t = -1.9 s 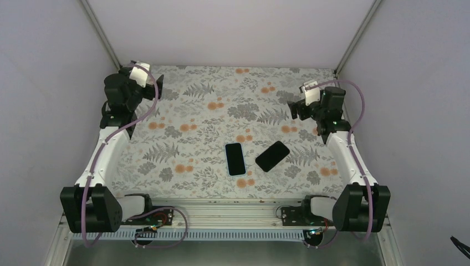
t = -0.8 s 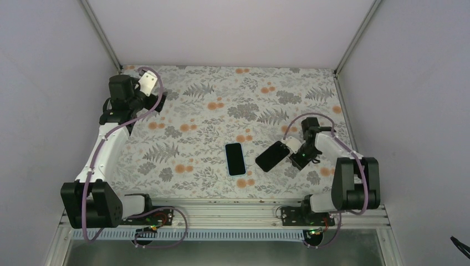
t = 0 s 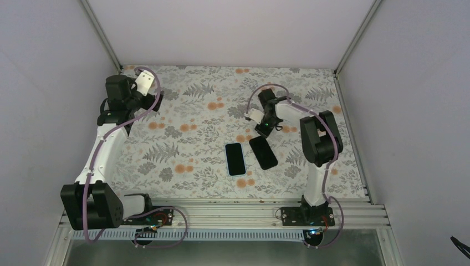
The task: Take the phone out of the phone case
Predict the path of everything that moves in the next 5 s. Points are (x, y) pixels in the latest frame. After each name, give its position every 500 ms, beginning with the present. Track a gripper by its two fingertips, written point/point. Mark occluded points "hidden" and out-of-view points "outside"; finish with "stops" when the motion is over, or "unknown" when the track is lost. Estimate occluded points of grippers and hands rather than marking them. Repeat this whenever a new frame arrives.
black phone case: (263, 153) (263, 153) (263, 153) (266, 152) (267, 152) (268, 151) (257, 140) (233, 128) (227, 123) (227, 120) (226, 126)
dark blue phone with black screen: (263, 153) (263, 153) (263, 153) (266, 152) (267, 152) (268, 151) (257, 140) (233, 128) (227, 123) (227, 120) (226, 126)
robot's left gripper: (140, 81)/(163, 92) (135, 80)/(158, 91) (134, 81)/(157, 92) (137, 82)/(160, 93) (151, 85)/(170, 98) (192, 95)/(202, 110) (215, 114)/(221, 120) (219, 115)/(224, 118) (221, 116)/(224, 117) (221, 117)/(221, 117) (215, 125)/(215, 126)
robot's right gripper: (260, 134)/(261, 133) (254, 137)/(267, 121) (256, 158)/(265, 139) (264, 159)/(276, 142) (265, 162)/(277, 147) (266, 158)/(276, 147) (257, 142)/(266, 128) (234, 131)/(242, 115) (227, 128)/(235, 111) (228, 131)/(239, 109) (249, 138)/(254, 121)

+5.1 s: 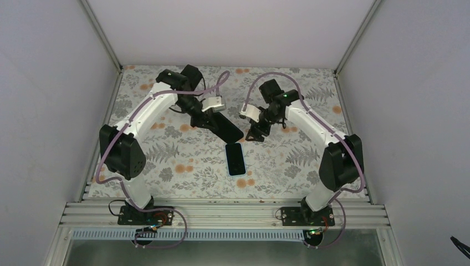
black phone case: (225, 128) (225, 128) (227, 128) (229, 128) (229, 128) (231, 127) (231, 128) (233, 126) (234, 125) (236, 131) (237, 129)
dark blue phone with black screen: (225, 128) (225, 128) (227, 128) (229, 128) (229, 128) (231, 127) (231, 128) (233, 126) (234, 125) (236, 131) (237, 129)
robot's left gripper: (217, 127)/(217, 128) (217, 128)/(217, 129) (218, 127)/(218, 128) (221, 129)/(221, 130) (221, 127)/(221, 128) (223, 125)/(223, 127) (223, 127)/(223, 128) (225, 125)/(225, 126) (226, 125)/(226, 126) (230, 136)/(230, 137) (227, 128)/(227, 130)
robot's right gripper: (247, 139)/(252, 123) (245, 140)/(247, 126) (243, 140)/(246, 127) (243, 133)/(245, 121) (249, 141)/(250, 128) (249, 138)/(250, 127) (249, 138)/(250, 127) (250, 140)/(250, 130) (251, 137)/(251, 128) (253, 124)/(255, 115) (260, 139)/(260, 128)

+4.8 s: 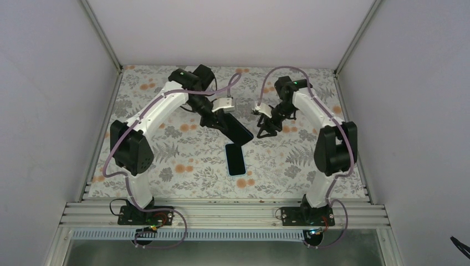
black phone case: (236, 129) (237, 128) (237, 127) (238, 125) (236, 123) (234, 120) (234, 114) (235, 104) (235, 76) (234, 64) (234, 61)
dark blue phone with black screen: (236, 129) (237, 128) (237, 127) (238, 125) (236, 123) (234, 120) (234, 114) (235, 104) (235, 76) (234, 64) (234, 61)
robot's left gripper: (228, 128)/(227, 130) (228, 127)/(228, 128) (229, 126)/(229, 127) (230, 126)/(229, 128) (231, 122)/(231, 123) (224, 118)/(224, 119) (226, 115)/(226, 116) (215, 87)/(218, 106) (220, 73)/(233, 97) (229, 71)/(245, 91) (226, 67)/(242, 84)
robot's right gripper: (259, 137)/(259, 127) (256, 140)/(256, 129) (255, 138)/(255, 128) (255, 133)/(256, 124) (248, 130)/(249, 119) (238, 125)/(238, 113) (236, 118)/(236, 117) (237, 114)/(237, 113) (242, 83)/(243, 82) (238, 72)/(239, 72) (238, 71)/(239, 71)

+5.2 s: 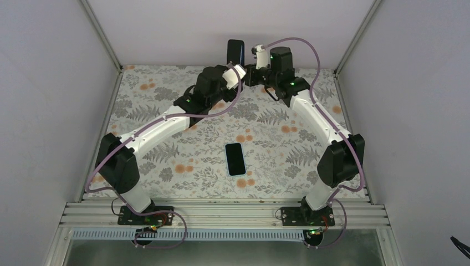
black phone case: (235, 60) (234, 54) (236, 56) (242, 65) (254, 101) (262, 126) (268, 131) stops
dark blue phone with black screen: (235, 60) (233, 53) (231, 55) (231, 63) (205, 96) (196, 123) (197, 131) stops
robot's left gripper: (227, 68)/(240, 81) (220, 61)/(231, 69) (223, 60)/(227, 63) (232, 69)/(233, 70) (196, 93)/(197, 94) (192, 127)/(193, 129) (198, 135)/(200, 146) (194, 98)/(205, 120) (166, 78)/(185, 96) (161, 82)/(181, 98) (161, 82)/(181, 98)
robot's right gripper: (238, 70)/(239, 70) (233, 65)/(234, 65) (229, 63)/(230, 63) (239, 70)/(240, 69) (264, 106)/(265, 105) (265, 134)/(266, 133) (278, 136)/(286, 133) (244, 148)/(255, 134) (221, 160)/(229, 143) (219, 153)/(226, 136) (235, 144)/(244, 129)

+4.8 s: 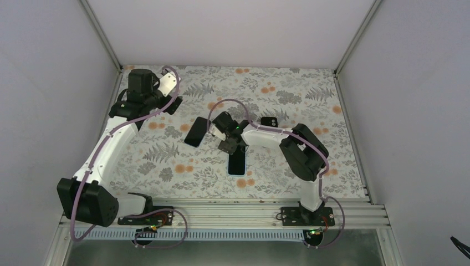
phone in light blue case: (236, 159) (241, 167) (245, 171) (245, 171) (245, 171) (245, 172) (234, 145) (222, 129) (217, 125) (214, 123) (218, 130)
robot's left gripper: (161, 81)/(181, 97) (163, 83)/(182, 100) (164, 84)/(183, 101) (167, 86)/(185, 103) (170, 88)/(186, 106) (177, 91)/(192, 107) (195, 110)/(204, 118) (205, 118)/(211, 122) (212, 123)/(212, 123) (210, 124)/(210, 125) (212, 131)/(212, 132)
robot's right gripper: (227, 146)/(235, 130) (247, 155)/(256, 138) (253, 170)/(258, 150) (253, 181)/(253, 161) (254, 181)/(254, 161) (254, 180)/(254, 164) (244, 157)/(247, 139) (230, 139)/(234, 121) (222, 131)/(227, 113) (235, 138)/(241, 115) (238, 136)/(241, 119)

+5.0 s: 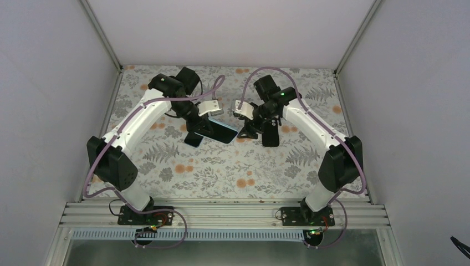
phone in light blue case: (218, 130) (222, 133) (223, 134) (223, 132) (225, 133) (227, 132) (229, 133) (231, 136) (229, 132) (222, 127) (217, 123)
robot's left gripper: (212, 131)/(213, 133) (216, 134)/(216, 135) (217, 134)/(217, 135) (217, 132)/(217, 134) (219, 134)/(219, 135) (222, 135)/(222, 137) (225, 135)/(225, 137) (227, 139)/(227, 141) (226, 136)/(226, 138) (219, 124)/(219, 126) (212, 123)/(212, 125)
robot's right gripper: (239, 136)/(241, 119) (239, 135)/(241, 120) (244, 140)/(244, 126) (246, 142)/(246, 128) (245, 142)/(245, 130) (247, 143)/(247, 132) (250, 141)/(250, 132) (252, 140)/(252, 131) (246, 140)/(246, 129) (228, 124)/(228, 112) (221, 124)/(221, 123)

